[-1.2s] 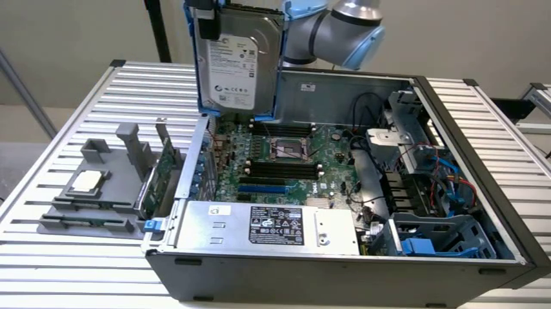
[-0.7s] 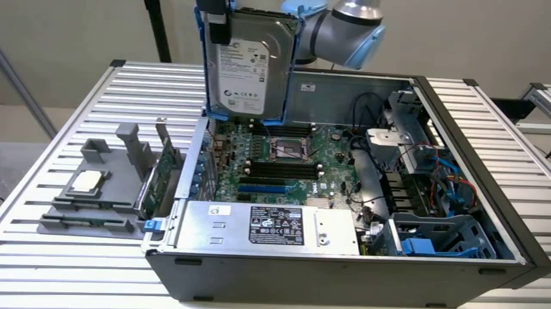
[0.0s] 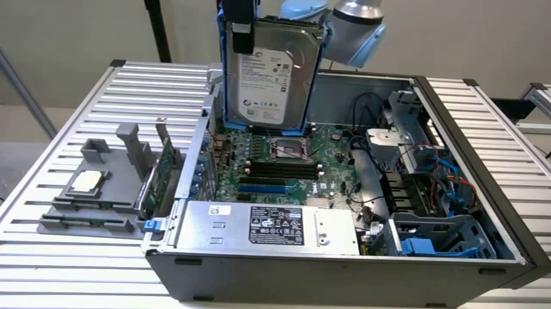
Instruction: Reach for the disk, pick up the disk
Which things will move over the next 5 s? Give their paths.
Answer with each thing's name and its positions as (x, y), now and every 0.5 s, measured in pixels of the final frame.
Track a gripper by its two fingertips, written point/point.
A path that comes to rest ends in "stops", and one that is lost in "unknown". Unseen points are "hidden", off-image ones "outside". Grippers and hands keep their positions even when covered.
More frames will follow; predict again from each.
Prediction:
hard drive in blue caddy: (269, 76) (283, 81) (298, 86) (318, 94) (340, 101) (361, 105) (382, 110) (403, 116) (425, 121) (441, 126) (460, 133)
robot gripper: (243, 54)/(244, 47) (258, 61)/(260, 53) (272, 66)/(273, 58) (293, 72)/(293, 64) (316, 77)/(315, 70) (340, 82)/(337, 74) (362, 87)/(359, 79) (385, 94)/(381, 85) (408, 100)/(403, 91) (425, 106)/(419, 97) (446, 115)/(439, 106)

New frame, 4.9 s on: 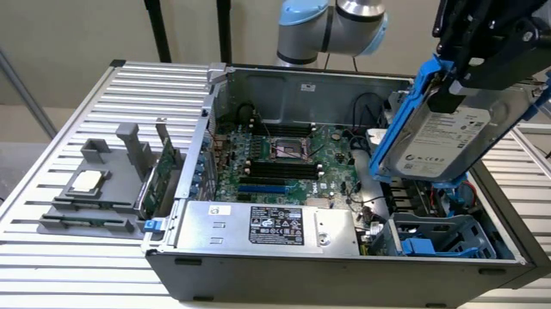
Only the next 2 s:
hard drive in blue caddy: (455, 131) (477, 140) (490, 145) (501, 150) (510, 156)
robot gripper: (441, 112)/(435, 104) (465, 123)/(458, 114) (480, 128)/(472, 120) (492, 134)/(484, 125) (502, 140)/(493, 130)

